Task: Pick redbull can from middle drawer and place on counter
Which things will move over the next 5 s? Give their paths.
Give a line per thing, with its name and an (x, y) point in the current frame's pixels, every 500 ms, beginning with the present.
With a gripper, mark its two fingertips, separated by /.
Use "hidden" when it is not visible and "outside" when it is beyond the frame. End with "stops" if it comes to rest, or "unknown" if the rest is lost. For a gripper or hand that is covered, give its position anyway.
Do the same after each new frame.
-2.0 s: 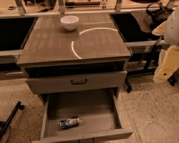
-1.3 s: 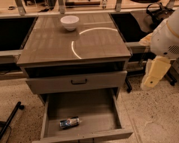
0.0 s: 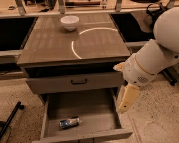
yellow-fingered robot gripper: (114, 68)/(119, 112) (101, 79)/(108, 122) (90, 89)/(95, 132) (84, 94)/(89, 134) (84, 94)/(89, 134) (83, 97)/(89, 133) (80, 98)/(86, 132) (76, 100)/(79, 131) (76, 101)/(79, 131) (75, 103)/(77, 131) (74, 103)/(75, 130)

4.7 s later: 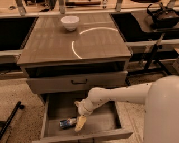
Red Bull can: (69, 123) (69, 123) (69, 123) (69, 123) (69, 123) (69, 123) (70, 121) (72, 118) (78, 113) (81, 109) (85, 106)
yellow-fingered robot gripper: (75, 103)/(76, 131) (73, 103)/(75, 130) (71, 104)/(73, 130) (70, 105)/(72, 131) (69, 107)/(71, 132) (68, 111)/(70, 132) (68, 115)/(69, 128) (70, 115)/(71, 125) (74, 109)/(77, 119) (78, 105)/(80, 116) (81, 102)/(84, 112)

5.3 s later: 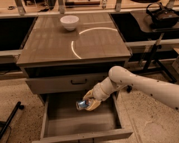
Red Bull can: (88, 103) (93, 94) (98, 84) (99, 80) (103, 66) (105, 52) (104, 44) (102, 40) (99, 37) (96, 35) (91, 33)
yellow-fingered robot gripper: (83, 99)/(87, 110) (88, 90)/(92, 101) (93, 80)/(97, 92) (94, 76)/(98, 88) (97, 61)/(100, 74) (99, 47)/(101, 60) (99, 38)/(100, 51) (98, 35)/(98, 47) (96, 33)/(95, 43) (93, 31)/(92, 41) (88, 29)/(87, 38)

